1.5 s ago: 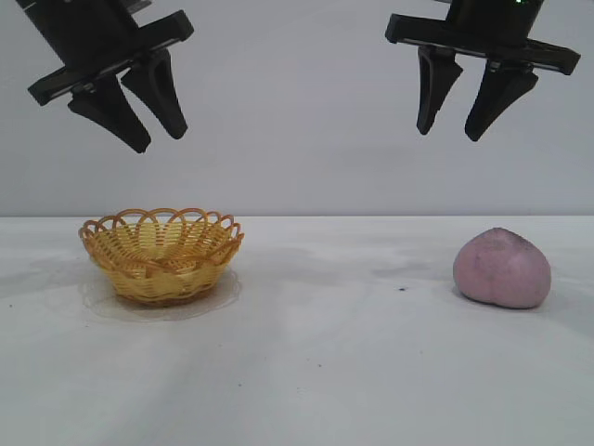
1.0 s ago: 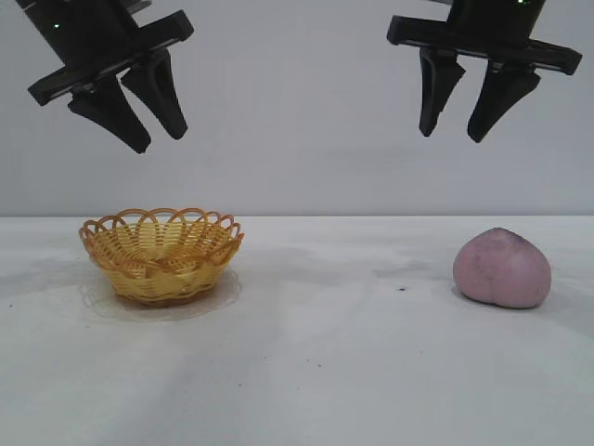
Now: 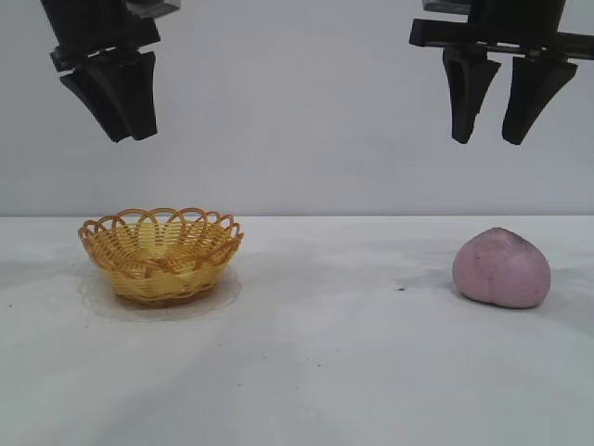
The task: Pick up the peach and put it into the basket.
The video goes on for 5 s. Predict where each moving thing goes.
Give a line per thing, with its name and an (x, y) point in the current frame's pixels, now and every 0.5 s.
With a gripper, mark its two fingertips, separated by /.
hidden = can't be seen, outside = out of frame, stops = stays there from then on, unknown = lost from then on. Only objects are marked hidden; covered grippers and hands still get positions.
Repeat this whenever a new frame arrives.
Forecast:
yellow wicker basket: (162, 255) (163, 253) (164, 252) (166, 252) (166, 250) (167, 250) (203, 240) (254, 220) (295, 224) (305, 252) (314, 262)
left gripper: (119, 140)/(144, 138) (130, 178)/(149, 176) (142, 216)/(153, 214) (162, 221)/(170, 219) (178, 187)/(166, 179) (166, 225)/(167, 220) (163, 224)/(169, 220) (176, 209)/(186, 203) (187, 217)/(201, 208) (187, 243)/(226, 222) (167, 236)/(230, 212)

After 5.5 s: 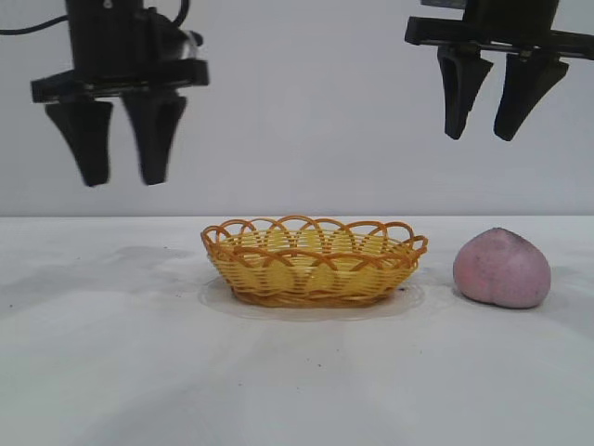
right gripper: (454, 138)/(504, 139) (454, 138)/(504, 139) (454, 138)/(504, 139) (454, 138)/(504, 140) (455, 139)/(506, 140) (458, 140)/(509, 141) (462, 141)/(514, 142) (464, 142)/(516, 143) (477, 148)/(531, 148) (485, 175)/(536, 174) (491, 244)/(525, 236)

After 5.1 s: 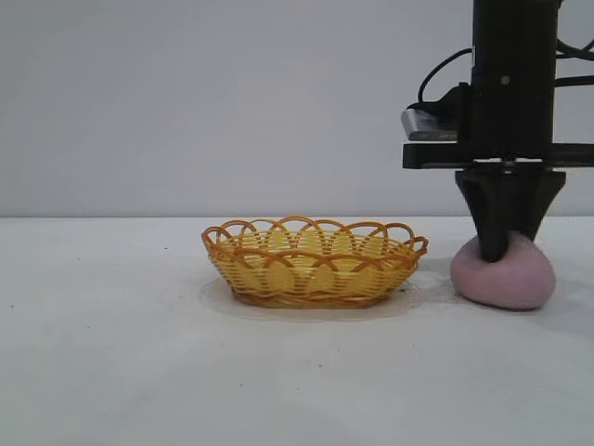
pink peach: (503, 271) (472, 206) (377, 172) (328, 222) (330, 250) stops
right gripper: (493, 260)/(523, 251) (467, 192)/(491, 178) (370, 158)/(397, 145) (315, 194)/(356, 187) (337, 171)/(400, 167) (449, 131)/(511, 126) (524, 122)/(588, 116) outside outside outside outside

